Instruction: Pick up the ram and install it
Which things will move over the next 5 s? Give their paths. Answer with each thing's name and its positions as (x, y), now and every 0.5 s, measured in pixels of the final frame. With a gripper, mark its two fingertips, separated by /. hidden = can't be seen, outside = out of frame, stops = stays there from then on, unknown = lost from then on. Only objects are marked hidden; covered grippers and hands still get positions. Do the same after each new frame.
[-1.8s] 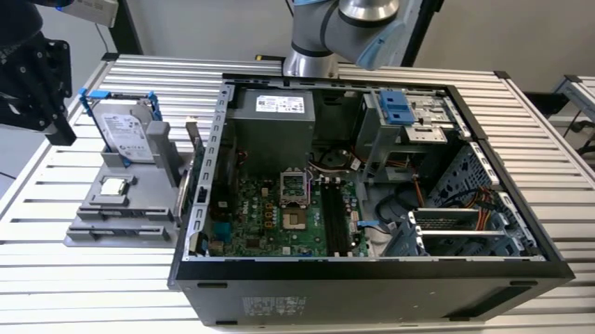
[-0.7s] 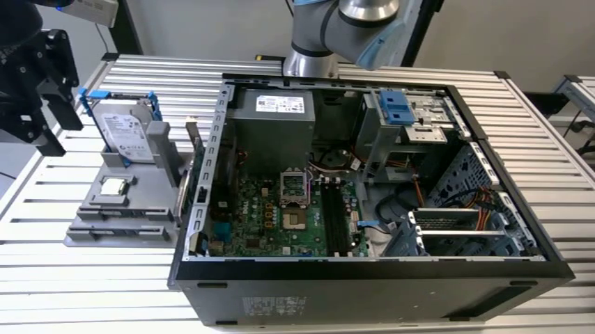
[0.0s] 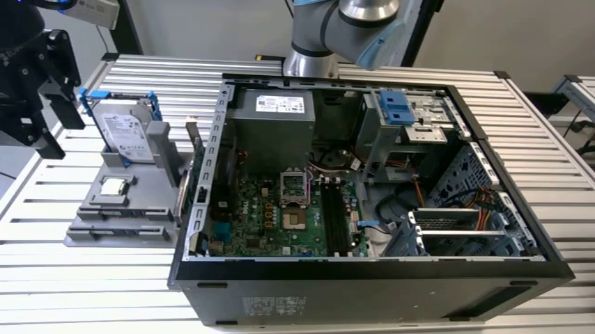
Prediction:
gripper: (78, 108)/(40, 161) (81, 114)/(45, 167) (83, 118)/(50, 171) (85, 122)/(53, 175) (87, 126)/(56, 178) (89, 129)/(59, 181) (92, 131)/(62, 183) (93, 135)/(65, 186) (95, 138)/(67, 190) (97, 141)/(70, 192) (98, 144)/(72, 195)

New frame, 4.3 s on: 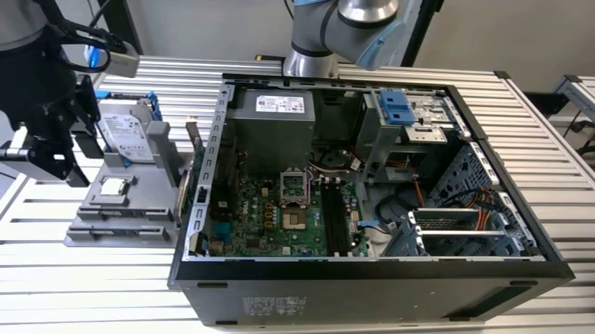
gripper: (96, 140)/(69, 191) (98, 143)/(71, 194) (99, 145)/(73, 197) (100, 148)/(75, 199) (102, 151)/(77, 202) (104, 153)/(79, 204) (105, 156)/(81, 207) (107, 159)/(83, 209) (108, 162)/(85, 212) (110, 164)/(87, 214) (111, 167)/(89, 217)

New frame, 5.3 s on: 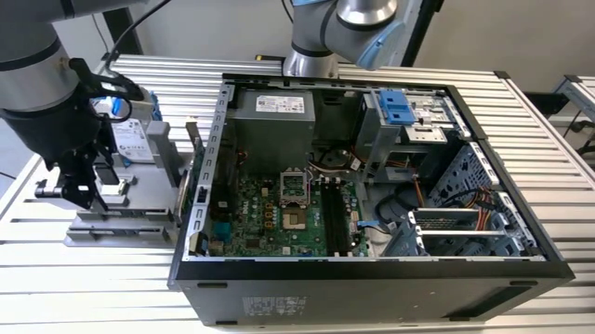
gripper: (111, 168)/(90, 218) (112, 170)/(91, 220) (113, 173)/(92, 223) (114, 176)/(93, 226) (116, 180)/(96, 229) (118, 183)/(98, 233) (120, 186)/(100, 235) (122, 190)/(102, 239) (123, 194)/(103, 243) (124, 198)/(104, 247) (124, 201)/(105, 250)

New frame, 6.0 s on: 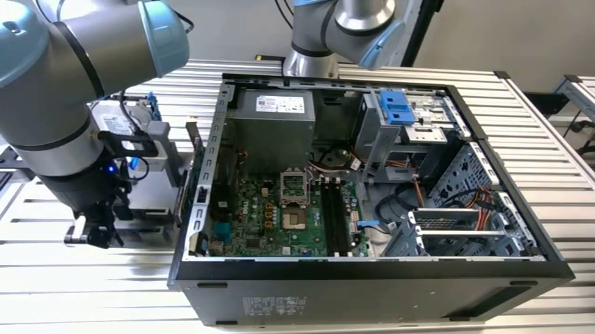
RAM stick: (117, 231) (117, 231) (117, 231) (117, 231) (117, 231) (115, 229) (107, 221) (101, 214) (95, 208) (87, 197) (81, 186)
gripper: (126, 205)/(107, 255) (126, 206)/(107, 255) (119, 233)/(119, 233) (119, 234)/(119, 234) (119, 234)/(119, 234) (117, 231)/(117, 231) (112, 223)/(112, 223) (106, 215)/(106, 215) (100, 206)/(100, 206) (93, 197)/(93, 197) (86, 186)/(86, 186)

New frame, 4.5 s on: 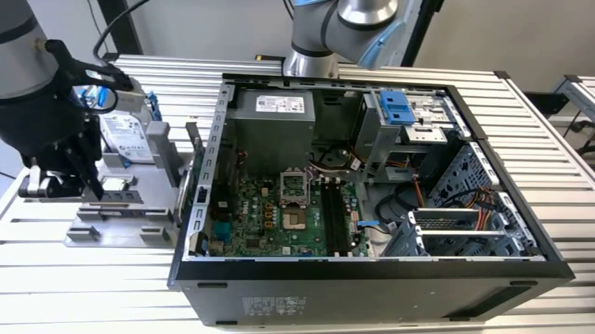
RAM stick: (87, 197) (81, 186) (73, 175) (64, 162) (61, 156) (59, 150) (56, 144) (65, 142) (81, 142) (97, 142) (104, 142)
gripper: (93, 197)/(93, 197) (86, 186)/(86, 186) (78, 175)/(78, 175) (69, 162)/(69, 162) (60, 149)/(60, 149) (54, 140)/(54, 140) (55, 139)/(55, 139) (73, 140)/(73, 140) (93, 140)/(93, 140) (111, 141)/(111, 141) (115, 141)/(115, 141)

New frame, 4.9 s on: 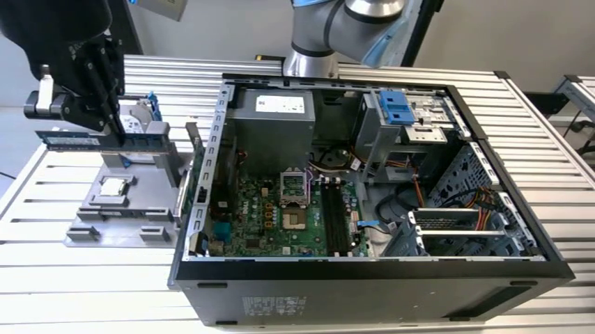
RAM stick: (103, 142) (106, 142) (119, 143) (133, 143) (149, 143) (165, 143) (183, 144) (203, 144) (223, 144) (244, 144) (265, 144)
gripper: (115, 141)/(115, 141) (117, 141)/(117, 141) (128, 141)/(128, 141) (143, 141)/(143, 141) (158, 141)/(158, 141) (175, 142)/(175, 142) (194, 142)/(194, 142) (215, 142)/(215, 142) (236, 143)/(236, 143) (256, 143)/(256, 143) (274, 144)/(274, 144)

